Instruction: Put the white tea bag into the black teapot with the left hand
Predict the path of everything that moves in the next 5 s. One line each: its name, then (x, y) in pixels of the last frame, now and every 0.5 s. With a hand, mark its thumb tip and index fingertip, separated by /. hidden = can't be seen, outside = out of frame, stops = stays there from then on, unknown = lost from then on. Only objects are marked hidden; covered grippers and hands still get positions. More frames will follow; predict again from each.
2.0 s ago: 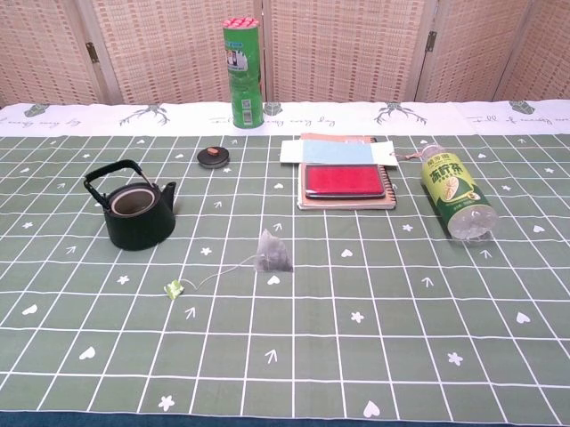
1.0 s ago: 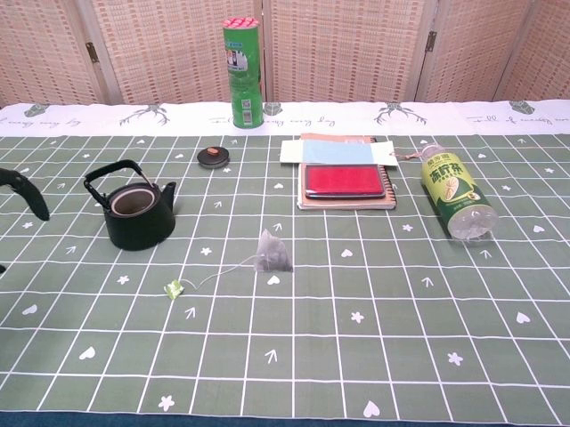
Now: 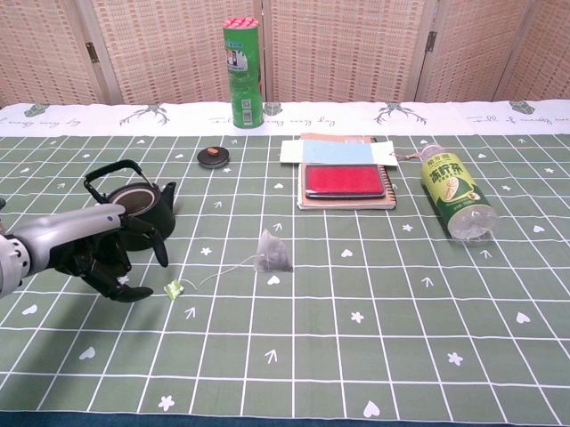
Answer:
white tea bag: (272, 254) (272, 254) (272, 254) (272, 254) (272, 254) (272, 254) (272, 254) (248, 256) (209, 243) (181, 202) (140, 172)
left robot hand: (151, 291)/(165, 265) (168, 299)/(180, 276) (176, 302)/(185, 283) (177, 298)/(180, 287) (173, 296)/(172, 289) (167, 290)/(167, 287) (156, 270)/(155, 265) (139, 213)/(141, 207) (141, 157)/(140, 152) (140, 101)/(138, 96) (123, 60)/(120, 55)

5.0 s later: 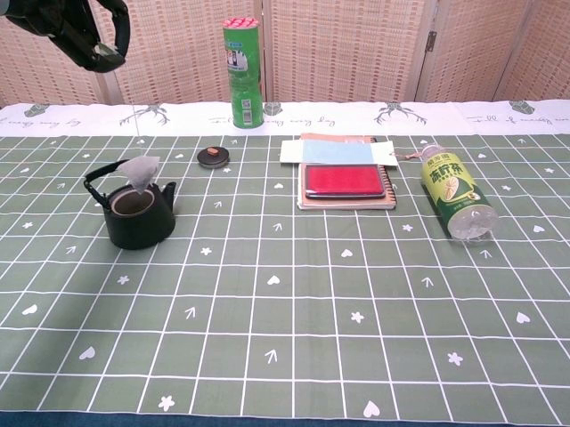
white tea bag: (140, 172) (154, 188) (138, 192) (130, 196) (132, 200) stops
left robot hand: (123, 60)/(120, 55) (101, 82)/(98, 77) (75, 98)/(73, 93) (58, 132)/(55, 127) (71, 186)/(68, 182) (91, 233)/(88, 228) (68, 248)/(88, 217) (72, 259)/(89, 188) (107, 226)/(126, 176) (151, 243)/(170, 209) (138, 238)/(157, 201)

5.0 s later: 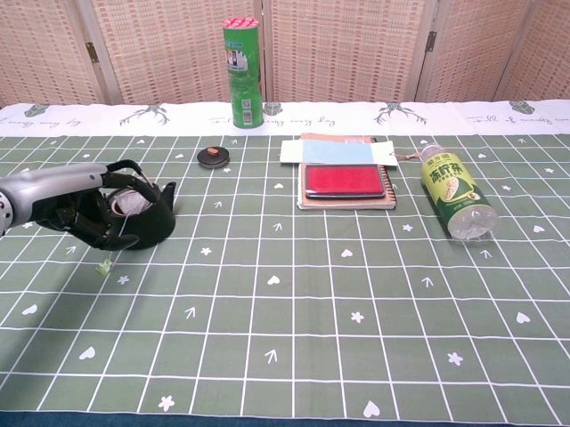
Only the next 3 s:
left robot hand: (138, 238)/(157, 201) (128, 232)/(147, 197) (123, 240)/(142, 206) (122, 246)/(140, 212) (131, 230)/(149, 196) (49, 135)/(72, 84) outside

